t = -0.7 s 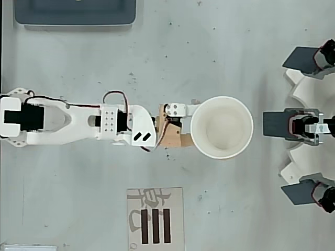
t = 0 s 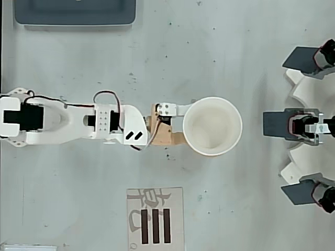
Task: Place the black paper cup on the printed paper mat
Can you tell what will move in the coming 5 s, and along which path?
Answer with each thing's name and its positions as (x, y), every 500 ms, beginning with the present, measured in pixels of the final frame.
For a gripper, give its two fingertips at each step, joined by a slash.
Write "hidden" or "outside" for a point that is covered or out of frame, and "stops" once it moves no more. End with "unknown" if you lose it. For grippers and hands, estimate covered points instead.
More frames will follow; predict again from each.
black paper cup with white interior: (213, 127) (192, 127) (171, 128) (154, 139) (143, 166) (132, 199) (132, 217) (139, 225) (147, 233) (151, 236) (153, 235)
gripper: (212, 130)/(212, 128) (199, 130)/(199, 127) (176, 130)/(176, 128) (158, 135)/(158, 134) (150, 165)/(151, 164) (137, 194)/(137, 194) (135, 221)/(135, 221) (146, 233)/(146, 233) (153, 235)/(153, 235) (155, 235)/(155, 235) (153, 237)/(166, 223)

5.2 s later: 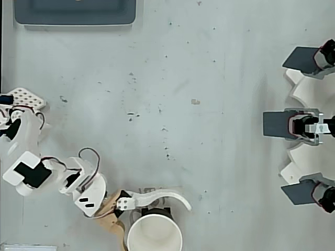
gripper: (147, 241)/(169, 218) (130, 241)/(167, 206) (114, 233)/(148, 201) (121, 214)/(138, 190) (138, 177)/(143, 163) (156, 142)/(158, 130) (187, 132)/(187, 119) (215, 133)/(216, 123) (229, 127)/(229, 123) stops

